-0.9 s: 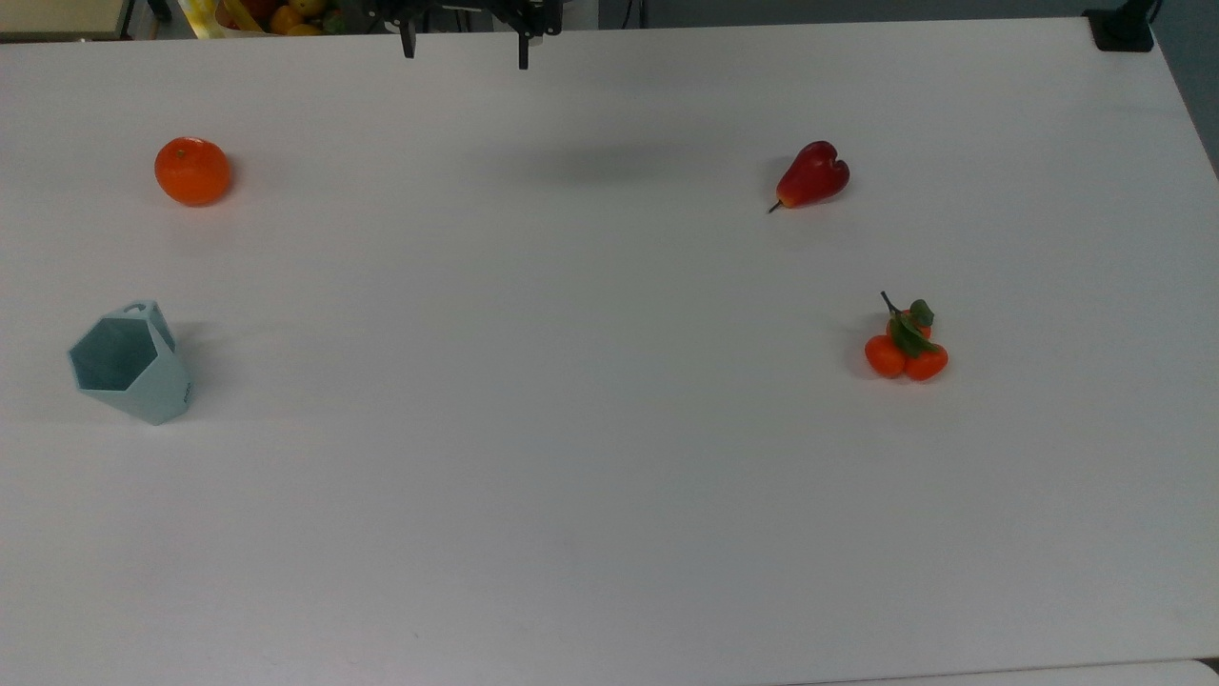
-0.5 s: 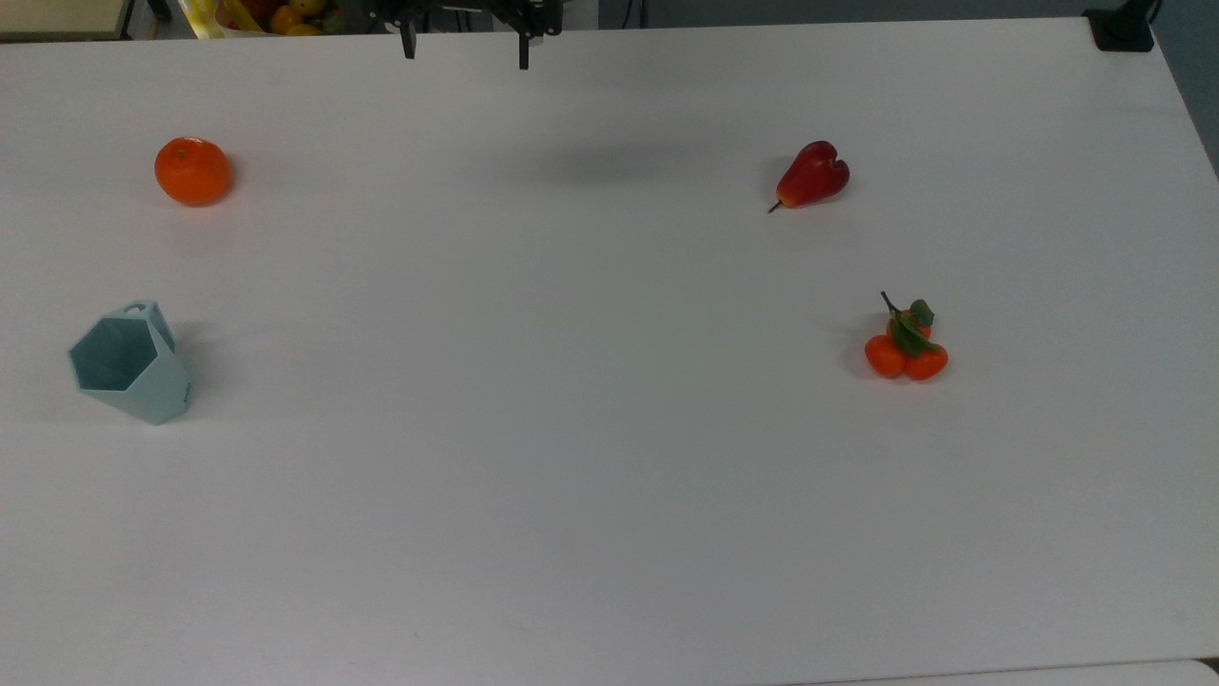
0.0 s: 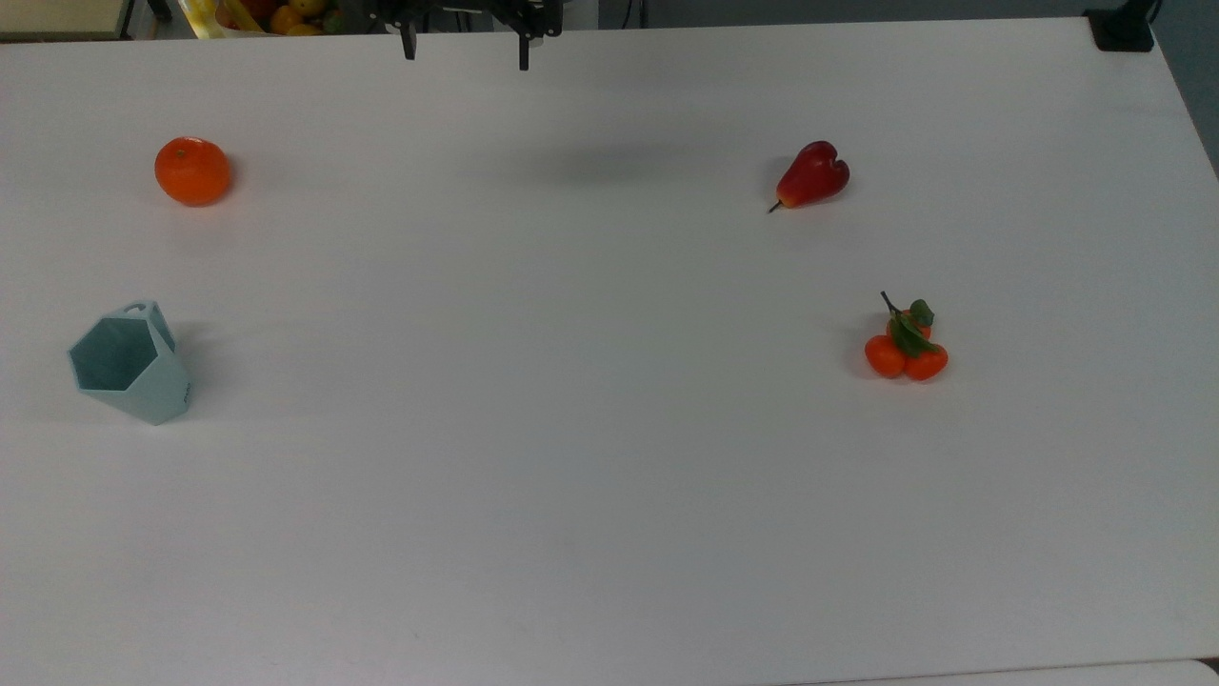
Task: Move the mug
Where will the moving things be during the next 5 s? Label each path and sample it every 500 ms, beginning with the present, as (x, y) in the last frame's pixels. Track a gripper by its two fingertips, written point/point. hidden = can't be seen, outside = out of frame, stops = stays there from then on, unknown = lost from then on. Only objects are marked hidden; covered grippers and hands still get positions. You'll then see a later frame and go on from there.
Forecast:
teal hexagonal mug: (133, 364) (133, 364) (133, 364) (133, 364) (133, 364) (135, 364) (135, 366) (139, 372) (220, 378) (374, 318) (521, 241)
gripper: (414, 54)/(516, 64) (370, 78)/(471, 87) (178, 153)/(274, 170) (95, 230)/(187, 249) (104, 296)/(193, 314) (133, 322)/(184, 332) (147, 327)/(172, 332) (151, 329)/(173, 334) (226, 345)/(246, 352) (378, 284)/(399, 290) (529, 204)/(548, 208)

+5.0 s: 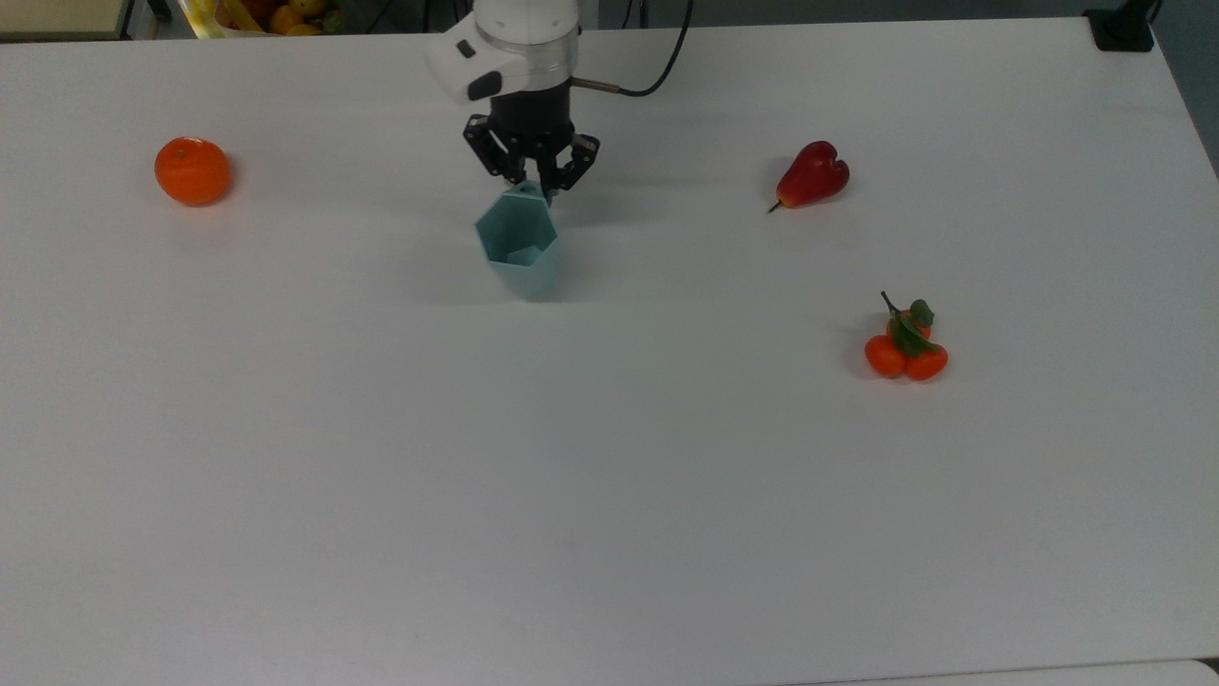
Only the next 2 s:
gripper: (525, 206)/(544, 210) (535, 193)/(565, 200) (517, 136)/(599, 152) (463, 33)/(560, 43) outside/(504, 7)

